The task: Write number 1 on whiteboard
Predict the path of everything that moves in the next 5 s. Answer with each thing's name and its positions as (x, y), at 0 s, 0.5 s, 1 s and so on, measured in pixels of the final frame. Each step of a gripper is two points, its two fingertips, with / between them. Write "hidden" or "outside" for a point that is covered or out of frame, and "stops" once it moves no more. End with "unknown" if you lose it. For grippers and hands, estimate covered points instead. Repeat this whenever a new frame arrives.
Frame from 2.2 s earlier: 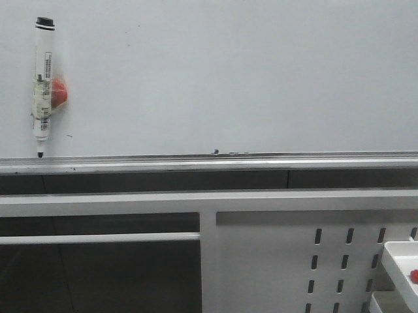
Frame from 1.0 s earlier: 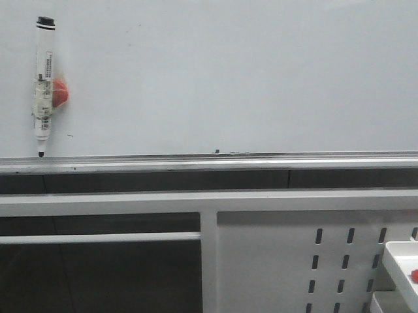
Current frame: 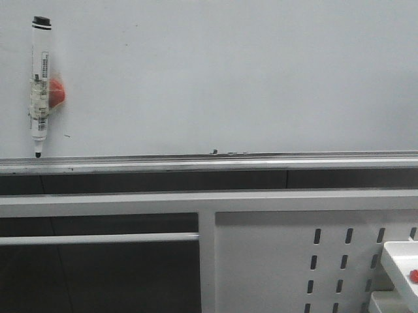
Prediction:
white marker with red magnet: (44, 88) (44, 88) (44, 88) (44, 88) (43, 87) (47, 88) (102, 50) (135, 21) (131, 14) hidden hidden
left gripper: outside outside (8, 72)/(0, 69) (47, 99)/(25, 84) (72, 103)/(46, 94) (84, 106)/(60, 107) (130, 85)/(106, 82) (152, 60)/(130, 54) (145, 55)/(124, 46) outside outside

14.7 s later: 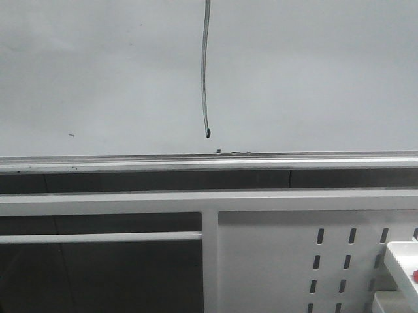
white marker with red magnet: hidden (167, 8) (152, 5) (157, 7) (154, 21) (155, 26) stops
left gripper: outside (192, 30)/(165, 35) (178, 23)/(153, 30) (184, 30)/(159, 34) (192, 58)/(171, 63) (201, 61)/(166, 71) (206, 69)/(156, 83) (174, 53)/(114, 73) outside outside outside

